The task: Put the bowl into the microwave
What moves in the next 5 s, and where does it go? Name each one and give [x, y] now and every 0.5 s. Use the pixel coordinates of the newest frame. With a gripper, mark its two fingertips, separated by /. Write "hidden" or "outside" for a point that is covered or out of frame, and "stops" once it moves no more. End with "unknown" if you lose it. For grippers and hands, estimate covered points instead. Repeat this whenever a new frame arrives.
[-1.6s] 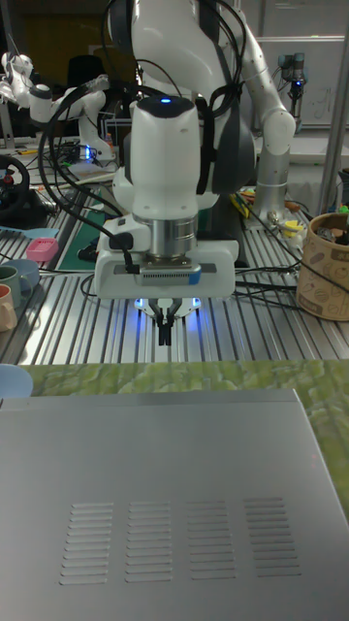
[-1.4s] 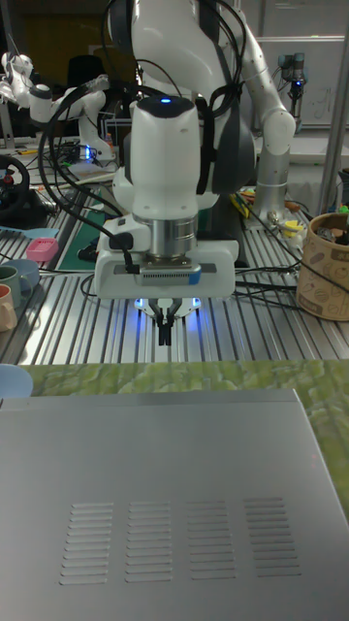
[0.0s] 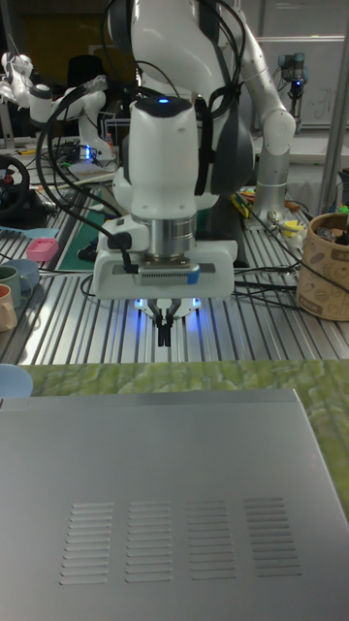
robot gripper: [161, 345]/[167, 345] [159, 349]/[166, 349] [157, 353]/[164, 353] [155, 356]/[162, 356] [143, 365]/[150, 365] [130, 373]/[137, 373] [123, 378]/[129, 378] [118, 381]/[124, 381] [103, 366]/[110, 366] [88, 355]/[95, 355] [78, 359]/[85, 359]

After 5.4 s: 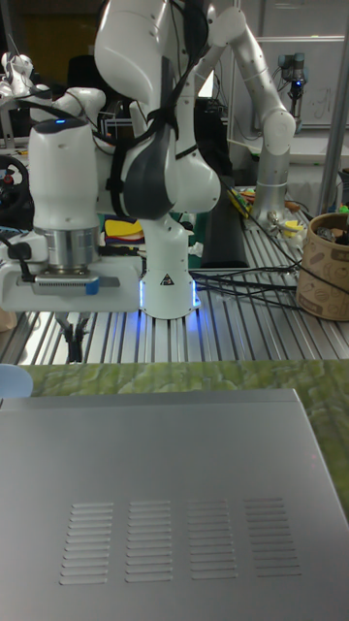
robot gripper: [71, 361]/[79, 361] [69, 362]/[77, 362] [66, 364]/[74, 364] [60, 368]/[68, 368] [49, 373]/[68, 372] [37, 378]/[68, 377] [26, 383]/[68, 381] [14, 387]/[68, 386] [3, 392]/[68, 390] [2, 397]/[64, 395] [1, 401]/[60, 400]

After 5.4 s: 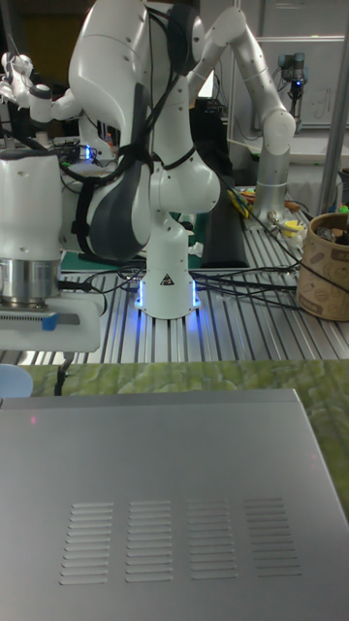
robot gripper: [0, 404]/[57, 404] [0, 405]/[61, 403] [1, 405]/[65, 402] [6, 405]/[71, 401] [7, 406]/[73, 402] [5, 407]/[71, 403] [4, 408]/[70, 404] [5, 410]/[70, 406] [5, 411]/[71, 407] [3, 412]/[69, 408] [1, 413]/[67, 409]

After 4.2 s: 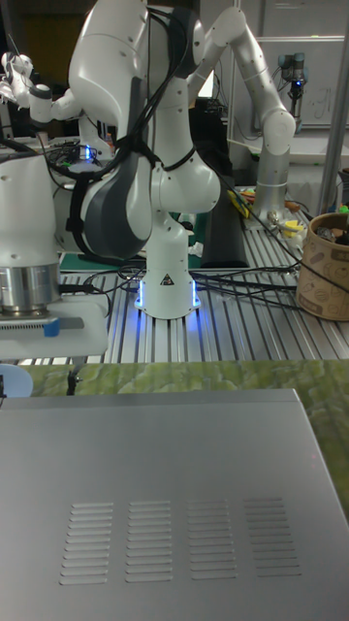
robot gripper: [5, 411]/[71, 407] [3, 412]/[69, 408] [1, 413]/[67, 409] [1, 414]/[67, 409] [9, 413]/[60, 410] [22, 412]/[47, 411] [28, 410]/[43, 409] [31, 404]/[46, 403] [31, 400]/[49, 399] [25, 399]/[53, 397] [20, 397]/[57, 396]

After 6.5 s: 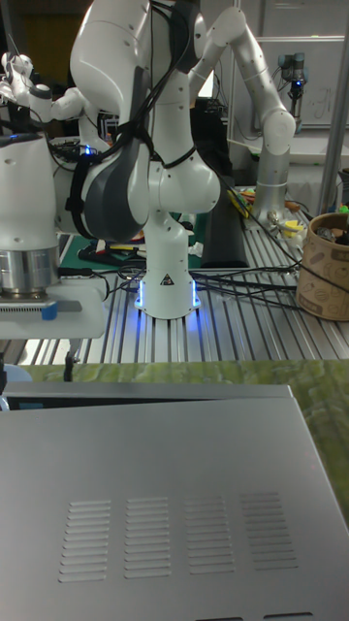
robot gripper: [3, 393]/[68, 391] [5, 373]/[70, 372] [9, 360]/[75, 360] [13, 351]/[80, 352] [12, 349]/[79, 351] [12, 346]/[79, 349] [11, 343]/[79, 348] [8, 346]/[78, 351] [5, 350]/[78, 355] [2, 353]/[77, 359] [6, 362]/[82, 367]

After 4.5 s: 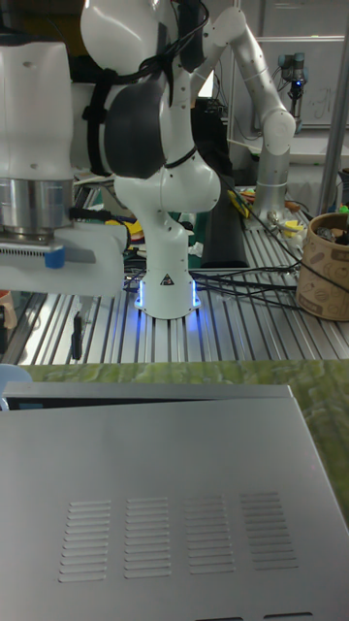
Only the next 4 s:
robot gripper: [2, 353]/[77, 359] [6, 362]/[82, 367] [10, 371]/[87, 376] [17, 380]/[94, 383] [27, 392]/[103, 391] [30, 396]/[106, 395] [33, 400]/[107, 398] [34, 398]/[108, 395] [36, 396]/[108, 393]

